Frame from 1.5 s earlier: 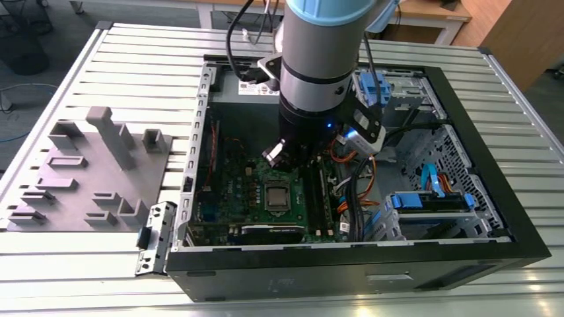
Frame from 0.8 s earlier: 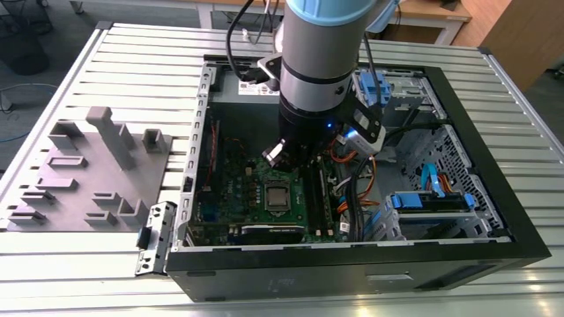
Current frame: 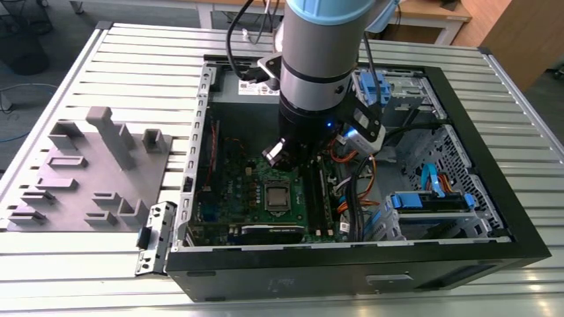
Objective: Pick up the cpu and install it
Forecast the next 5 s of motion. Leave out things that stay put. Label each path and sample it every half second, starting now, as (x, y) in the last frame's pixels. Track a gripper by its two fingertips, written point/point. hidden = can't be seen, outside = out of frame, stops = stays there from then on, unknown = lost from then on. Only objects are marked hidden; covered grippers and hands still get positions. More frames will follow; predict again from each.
gripper: (301, 175)/(301, 175) (301, 175)/(301, 175) (301, 175)/(301, 175) (302, 173)/(301, 173) (302, 171)/(302, 171) (300, 171)/(299, 171) (292, 173)/(292, 173) (286, 176)/(286, 176) (284, 181)/(284, 181) stops

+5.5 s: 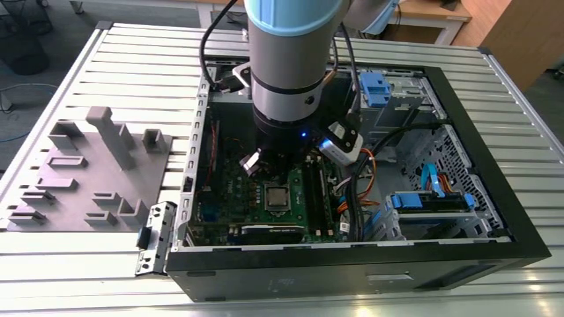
gripper: (284, 184)/(284, 184) (284, 182)/(284, 183) (285, 179)/(284, 179) (285, 175)/(285, 175) (286, 174)/(285, 174) (288, 173)/(288, 173) (292, 171)/(292, 171) (296, 168)/(296, 168) (300, 165)/(300, 165) (304, 163)/(303, 163) (304, 161)/(304, 161)

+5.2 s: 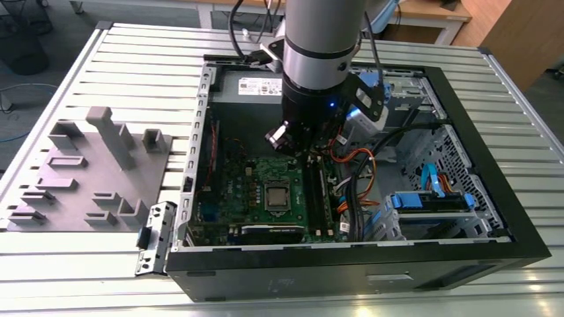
gripper: (304, 162)/(304, 162) (303, 165)/(303, 165) (302, 167)/(302, 168) (300, 170)/(300, 170) (299, 172)/(298, 172) (298, 175)/(297, 175) (298, 177)/(297, 177) (296, 179)/(296, 179) (296, 179)/(296, 179) (296, 182)/(295, 183) (295, 187)/(295, 187)

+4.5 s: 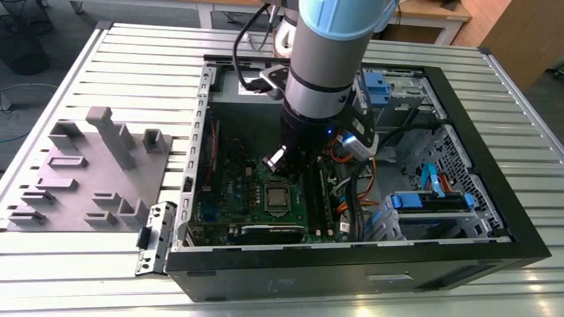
gripper: (296, 182)/(295, 183) (295, 187)/(295, 187) (295, 190)/(295, 190) (295, 191)/(294, 192) (295, 192)/(294, 192) (295, 193)/(295, 193) (295, 195)/(295, 195) (295, 197)/(295, 197) (296, 200)/(295, 200) stops

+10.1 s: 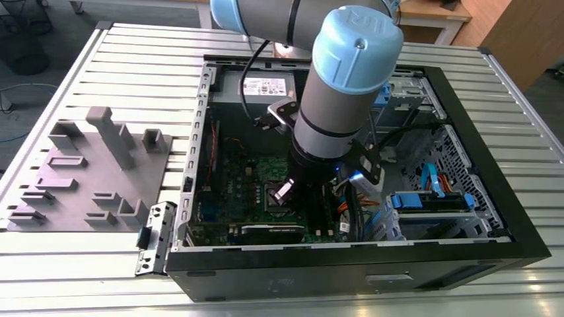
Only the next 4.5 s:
gripper: (301, 209)/(301, 209) (302, 206)/(302, 206) (303, 201)/(303, 201) (304, 195)/(304, 196) (301, 195)/(300, 195) (289, 194)/(288, 194) (283, 193)/(283, 194) stops

